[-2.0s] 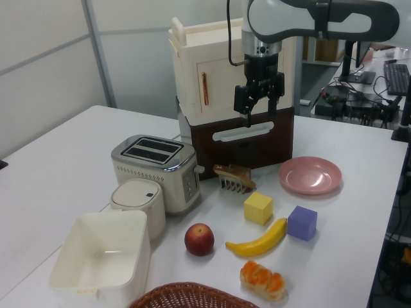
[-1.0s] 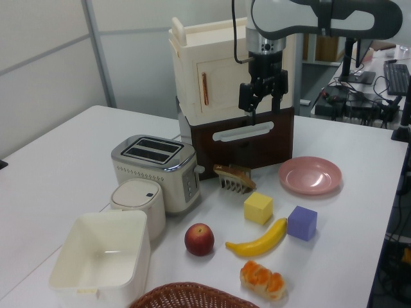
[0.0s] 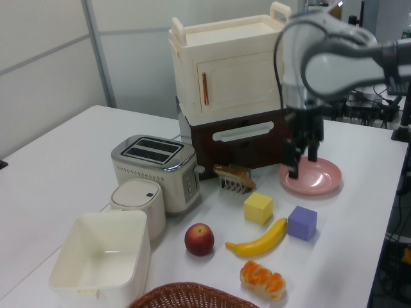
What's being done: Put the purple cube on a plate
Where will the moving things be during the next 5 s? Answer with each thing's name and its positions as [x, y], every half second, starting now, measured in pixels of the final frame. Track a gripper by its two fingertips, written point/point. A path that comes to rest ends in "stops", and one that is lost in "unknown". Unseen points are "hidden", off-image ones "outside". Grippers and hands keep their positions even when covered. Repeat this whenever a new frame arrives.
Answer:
gripper: [312, 160]/[294, 176] [331, 175]/[316, 193] [322, 189]/[309, 208] [319, 197]/[307, 217] [310, 195]/[297, 215] [308, 194]/[295, 214] [302, 205]/[288, 226] [306, 204]/[291, 225] [304, 200]/[289, 222] [304, 199]/[290, 221] [304, 202]/[289, 225]

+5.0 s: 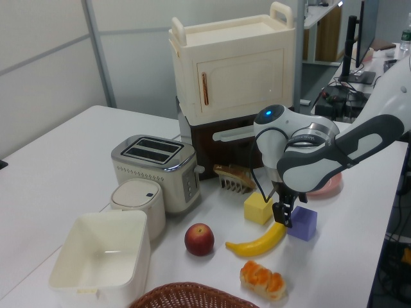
purple cube: [302, 223] [302, 223] [302, 224] [302, 223] [301, 208] [302, 185] [309, 169] [306, 161] [306, 164] [297, 173] [296, 172]
gripper: [303, 202]/[289, 225] [303, 207]/[289, 230] [304, 208]/[290, 228] [303, 211]/[294, 224] [303, 197]/[293, 209] [304, 175]/[292, 185] [315, 156]/[301, 162] [310, 152]/[296, 157] [313, 154]/[299, 160] [318, 150]/[295, 159] [307, 147]/[283, 155]

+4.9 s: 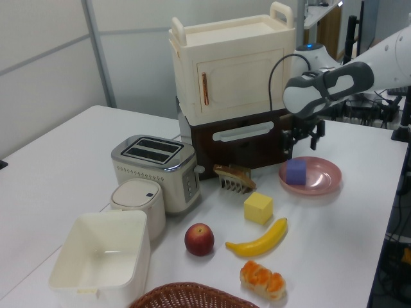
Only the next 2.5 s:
gripper: [313, 149]/[289, 158] [281, 135]/[257, 146] [241, 151]/[218, 168] [260, 126]/[238, 141] stops

